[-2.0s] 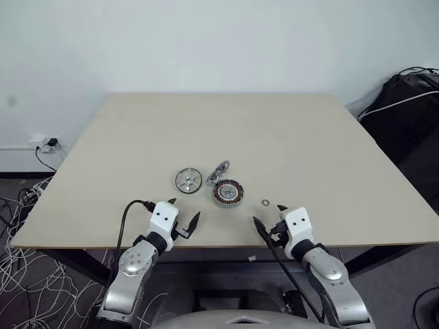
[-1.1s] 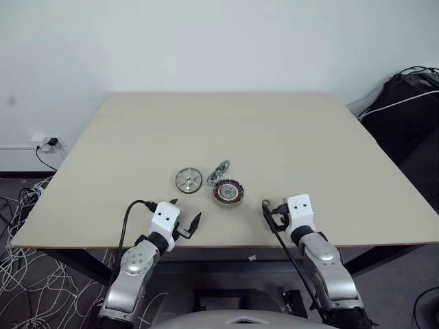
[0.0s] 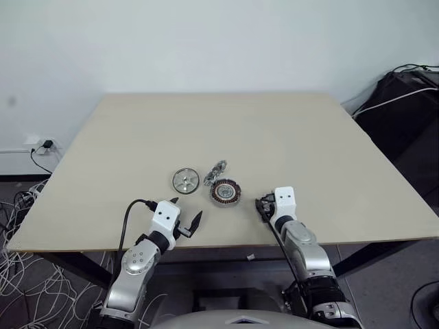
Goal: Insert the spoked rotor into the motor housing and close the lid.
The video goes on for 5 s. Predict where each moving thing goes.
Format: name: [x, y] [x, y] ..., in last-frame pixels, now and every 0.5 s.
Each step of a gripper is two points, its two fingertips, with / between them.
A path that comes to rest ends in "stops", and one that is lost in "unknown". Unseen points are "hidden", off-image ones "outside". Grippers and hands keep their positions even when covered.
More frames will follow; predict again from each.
left gripper: [178, 197]/[202, 210] [178, 197]/[202, 210] [179, 197]/[202, 210] [179, 197]/[202, 210] [179, 197]/[202, 210] [179, 197]/[202, 210] [179, 198]/[202, 211] [179, 199]/[203, 211] [179, 199]/[203, 211] [178, 197]/[202, 209] [142, 187]/[165, 183]
right gripper: [260, 202]/[266, 201] [259, 197]/[264, 196] [236, 192]/[241, 190] [223, 190]/[228, 188] [220, 191]/[225, 189] [220, 190]/[225, 188] [220, 189]/[225, 187] [219, 190]/[224, 188] [219, 190]/[225, 188] [228, 186]/[232, 184] [238, 187]/[242, 185]

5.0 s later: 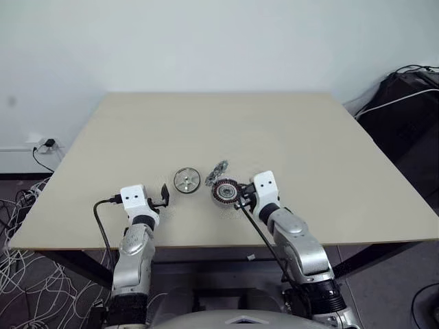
spoked rotor: [187, 180] [185, 180] [186, 180] [188, 180] [188, 179] [188, 177] [185, 164] [223, 182] [225, 192] [231, 183] [230, 183]
left gripper: [142, 187]/[165, 183] [163, 182]/[185, 180] [171, 186]/[189, 183] [183, 184]/[194, 179] [185, 182]/[191, 177] [185, 179]/[187, 174] [180, 167]/[183, 162] [216, 187]/[219, 183] [220, 194]/[222, 190] [226, 185]/[228, 180] [225, 185]/[228, 179]
right gripper: [238, 187]/[242, 185] [238, 186]/[242, 184] [238, 186]/[242, 184] [238, 186]/[242, 184] [237, 187]/[241, 185] [237, 188]/[241, 186] [240, 191]/[244, 189] [249, 194]/[252, 193] [254, 201]/[257, 200] stops

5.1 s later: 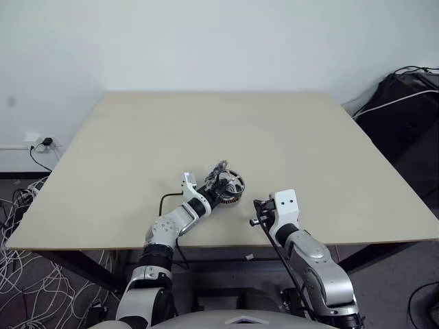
round gray motor lid: [216, 173] [214, 173] [213, 173] [214, 172] [216, 172] [216, 172] [216, 172] [219, 172] [217, 172] [217, 172] [228, 176]
left gripper: [225, 185]/[228, 180] [226, 187]/[231, 178] [214, 191]/[226, 185] [197, 195]/[217, 197] [191, 194]/[205, 197] [195, 196]/[205, 197] [199, 198]/[204, 197] [202, 199]/[205, 198] [205, 209]/[209, 208] [204, 212]/[207, 211] [206, 212]/[209, 212]
right gripper: [253, 202]/[257, 200] [253, 199]/[257, 198] [251, 197]/[255, 196] [248, 194]/[252, 193] [240, 191]/[246, 187] [235, 193]/[244, 186] [229, 194]/[242, 184] [229, 212]/[241, 176] [233, 210]/[237, 181] [230, 206]/[231, 180] [231, 205]/[235, 178]

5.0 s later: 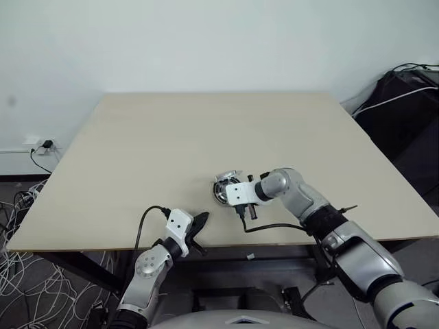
spoked rotor: [228, 190] [250, 187] [246, 194] [239, 200] [233, 206] [234, 205] [237, 204] [237, 204] [237, 204] [239, 203] [244, 202]
motor housing with copper coils: [228, 192] [248, 191] [244, 199] [238, 203] [233, 208] [234, 208] [237, 207] [237, 207] [236, 207] [238, 206] [241, 205]
round gray motor lid: [228, 176] [257, 171] [255, 176] [247, 179] [239, 182] [244, 188] [246, 188] [247, 189] [248, 189] [254, 190] [264, 188]
left gripper: [206, 212]/[209, 212] [206, 215]/[209, 215] [207, 214]/[210, 214] [207, 215]/[210, 215] [207, 215]/[211, 215] [210, 215]/[213, 215] [212, 214]/[215, 214] [211, 214]/[214, 214] [210, 215]/[213, 215] [211, 216]/[214, 216] [214, 216]/[218, 216]
right gripper: [231, 205]/[235, 178] [240, 200]/[248, 175] [231, 202]/[242, 182] [220, 202]/[232, 188] [209, 202]/[222, 194] [235, 215]/[242, 194] [241, 221]/[248, 194] [242, 221]/[248, 194] [241, 220]/[246, 193] stops

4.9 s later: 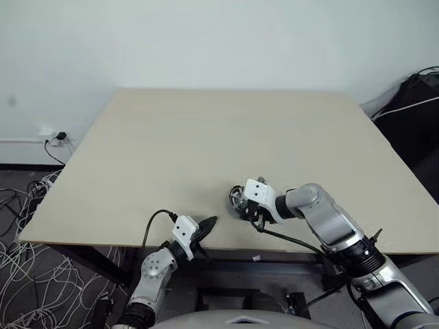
spoked rotor: [244, 200] [244, 208] [232, 209] hidden hidden hidden [229, 209] stops
motor housing with copper coils: [241, 204] [241, 212] [232, 212] stops
round gray motor lid: [264, 188] hidden hidden hidden hidden hidden [241, 195] [241, 195] [230, 206] stops
right gripper: [240, 217]/[247, 188] [238, 222]/[245, 197] [222, 220]/[231, 198] [206, 219]/[213, 202] [212, 210]/[218, 197] [239, 200]/[244, 192] [255, 191]/[259, 188] [239, 190]/[241, 186] [227, 207]/[230, 204] [225, 205]/[231, 196] [222, 204]/[232, 188]

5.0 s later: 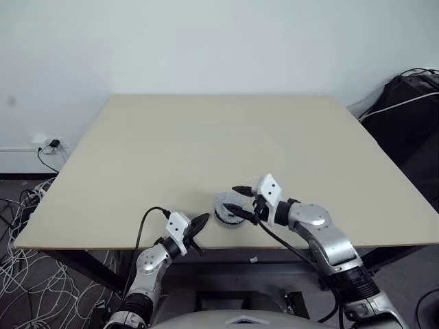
right gripper: [222, 204]/[232, 188] [220, 217]/[230, 192] [223, 216]/[230, 194] stops

